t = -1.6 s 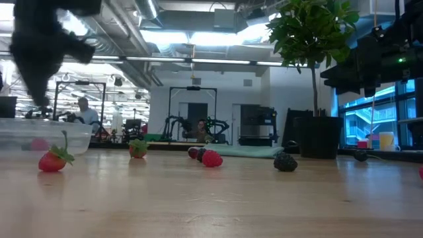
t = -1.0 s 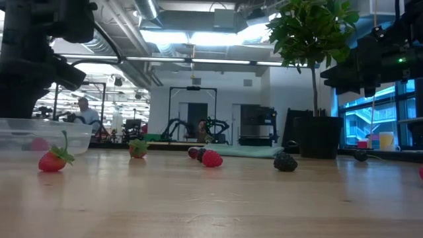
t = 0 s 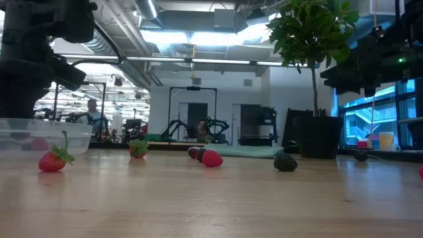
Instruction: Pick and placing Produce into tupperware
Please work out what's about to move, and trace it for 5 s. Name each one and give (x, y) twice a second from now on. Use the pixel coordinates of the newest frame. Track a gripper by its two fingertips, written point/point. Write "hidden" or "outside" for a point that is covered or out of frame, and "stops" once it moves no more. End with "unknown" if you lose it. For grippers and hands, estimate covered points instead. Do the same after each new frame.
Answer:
dark blackberry: (20, 134) (21, 140) (22, 144) stops
long-stemmed strawberry: (54, 160) (54, 160) (54, 160) (54, 160) (54, 160) (54, 160) (56, 159) (57, 159) (59, 159) (66, 158) (72, 126)
robot's left gripper: (17, 134)/(18, 134) (15, 134)/(16, 134) (94, 90)/(89, 78) (95, 129)/(76, 122) (69, 137)/(42, 130) (76, 148)/(50, 145) (71, 165)/(47, 167) (72, 165)/(48, 166) (71, 165)/(54, 166) (70, 164)/(61, 165) (73, 136)/(67, 136)

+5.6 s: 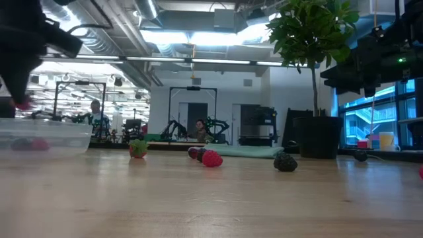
long-stemmed strawberry: (23, 102) (15, 112) (9, 119) (8, 122) (2, 139) (1, 143) stops
robot's left gripper: (18, 102)/(17, 103) (3, 117)/(4, 118) (4, 117)/(5, 118) (4, 117)/(5, 118) (4, 117)/(5, 118) (4, 116)/(5, 118) (42, 84)/(29, 75) outside outside outside outside

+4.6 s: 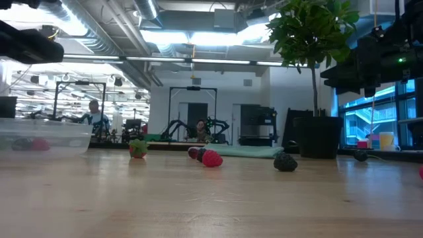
red raspberry: hidden hidden hidden hidden hidden hidden hidden hidden hidden (56, 75) (48, 120)
robot's left gripper: outside outside outside outside outside outside outside outside outside (58, 76)/(56, 76) (48, 115)/(48, 117)

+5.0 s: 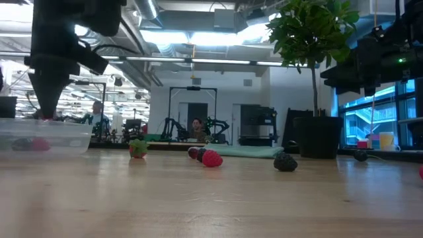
red raspberry: (48, 120) (45, 131) (52, 144) stops
robot's left gripper: (48, 115)/(48, 117) (45, 129)/(46, 131) (40, 129)/(42, 132) (93, 106)/(93, 105) (145, 116)/(150, 114) (142, 132)/(148, 134) (133, 135)/(147, 137) (132, 141)/(149, 143) (132, 152)/(147, 156) (137, 153)/(149, 156) (140, 154)/(148, 156)
robot's right gripper: (320, 77)/(323, 83) (320, 77)/(323, 83) (320, 77)/(323, 83) (320, 77)/(323, 82) (320, 77)/(323, 82) (320, 77)/(323, 82) (320, 78)/(323, 83) (319, 82)/(322, 87) (318, 86)/(322, 90) stops

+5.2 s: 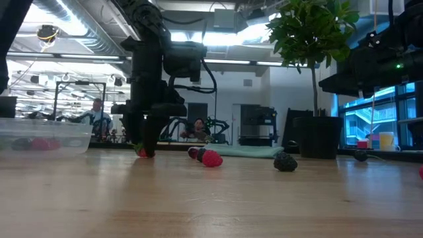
leafy strawberry: (143, 149) (119, 122) (96, 114) (74, 118) (52, 122) (56, 140) (63, 143) stops
robot's left gripper: (140, 154)/(148, 156) (134, 135)/(141, 136) (83, 102)/(89, 103) (49, 124)/(57, 127) (49, 126)/(58, 129) (48, 126)/(57, 129) (85, 107)/(97, 105) (181, 86)/(182, 80) (195, 141)/(195, 142) (196, 157)/(193, 160) (195, 158)/(193, 160)

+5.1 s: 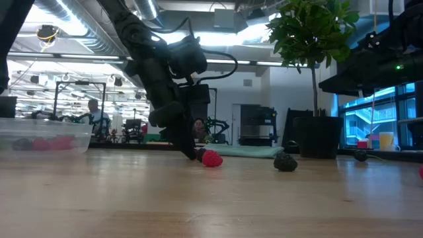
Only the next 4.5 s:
dark red grape: (194, 153) (194, 153) (194, 153) (194, 153) (148, 130) (91, 100) (42, 119) (32, 131) (32, 141) (32, 141)
robot's left gripper: (195, 157)/(193, 160) (197, 157)/(195, 159) (197, 157)/(195, 159) (197, 157)/(196, 159) (163, 128)/(162, 128) (91, 106)/(91, 104) (34, 123)/(37, 123) (32, 127)/(34, 127) stops

